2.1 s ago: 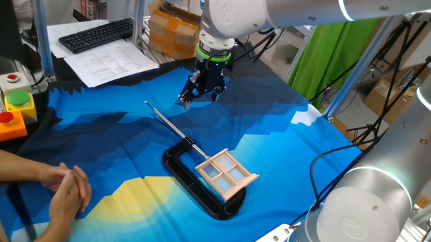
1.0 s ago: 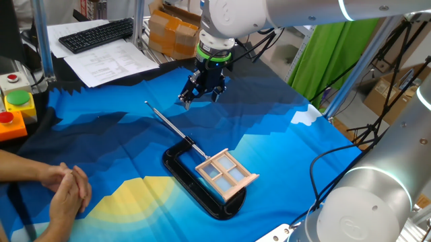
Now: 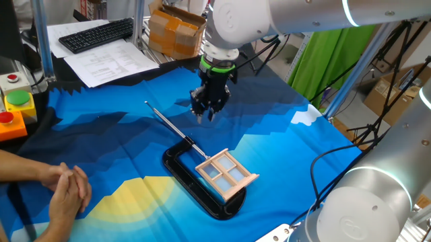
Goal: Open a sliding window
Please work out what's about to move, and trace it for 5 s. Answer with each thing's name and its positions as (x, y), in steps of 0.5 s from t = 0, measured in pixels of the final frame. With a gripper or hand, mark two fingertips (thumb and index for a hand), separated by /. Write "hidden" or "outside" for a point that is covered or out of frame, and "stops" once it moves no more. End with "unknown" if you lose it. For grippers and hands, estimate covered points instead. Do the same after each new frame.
gripper: (197, 122)/(209, 119) (210, 120)/(210, 120) (209, 123)/(209, 123) (209, 122)/(209, 122) (204, 113)/(204, 113) (204, 114)/(204, 114) (205, 115)/(205, 115) (216, 127)/(216, 127) (222, 137)/(222, 137) (227, 152)/(227, 152) (229, 160)/(229, 160)

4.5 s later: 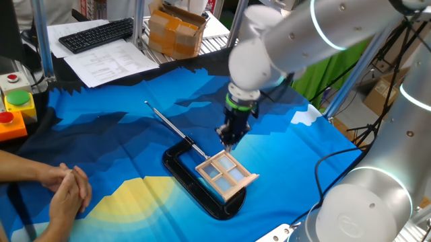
gripper: (226, 150)/(226, 150) (228, 159)/(228, 159) (228, 160)/(228, 160) (228, 161)/(228, 161) (228, 162)/(228, 162) (229, 163)/(229, 163) (228, 164)/(228, 164) (228, 165)/(228, 165) stops

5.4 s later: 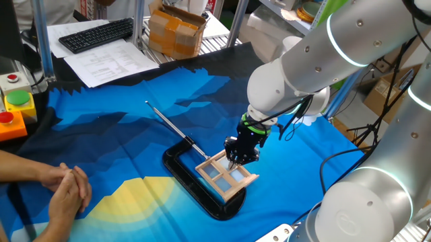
small wooden sliding window: (226, 175) (226, 175) (226, 175) (226, 175) (225, 173) (222, 170) (218, 166) (219, 167) (222, 170) (224, 173) (225, 174)
black C-clamp: (197, 173) (197, 173) (197, 173) (197, 173) (196, 172) (194, 169) (190, 165) (190, 166) (193, 169) (196, 172) (197, 173)
hand on the left: (71, 173)/(76, 171) (70, 172)/(76, 171) (68, 173)/(82, 166) (75, 175)/(89, 170) (78, 176)/(92, 172) stops
hand on the right: (72, 171)/(86, 192) (72, 171)/(86, 192) (79, 169)/(105, 172) (133, 127)/(140, 124) (154, 108)/(153, 103) (153, 104)/(150, 99) (150, 99)/(146, 95) (150, 100)/(147, 96) (153, 103)/(149, 98) (155, 105)/(151, 101) (156, 106)/(152, 101)

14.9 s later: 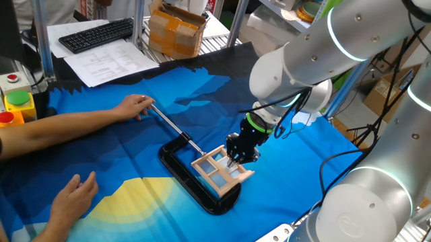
hand on the left: (77, 175)/(94, 172) (77, 175)/(94, 172) (77, 175)/(94, 172) (77, 175)/(94, 172) (77, 175)/(94, 172) (77, 175)/(94, 172) (77, 175)/(94, 173) (77, 175)/(94, 173) (76, 177)/(93, 174) (74, 183)/(87, 177) (73, 188)/(82, 180)
hand on the right: (154, 101)/(150, 97) (154, 101)/(150, 97) (154, 101)/(150, 97) (154, 100)/(150, 97) (154, 100)/(150, 97) (154, 99)/(150, 97) (154, 99)/(150, 96) (153, 99)/(151, 96) (144, 109)/(147, 106) (108, 151)/(119, 152) (79, 185)/(97, 189)
gripper: (229, 166)/(229, 166) (229, 166)/(229, 166) (228, 167)/(228, 167) (228, 168)/(228, 168) (229, 169)/(229, 169) (230, 169)/(230, 169) (232, 168)/(232, 168) (231, 165)/(231, 165) (229, 159)/(229, 159) (227, 157)/(227, 157) (220, 154)/(220, 154)

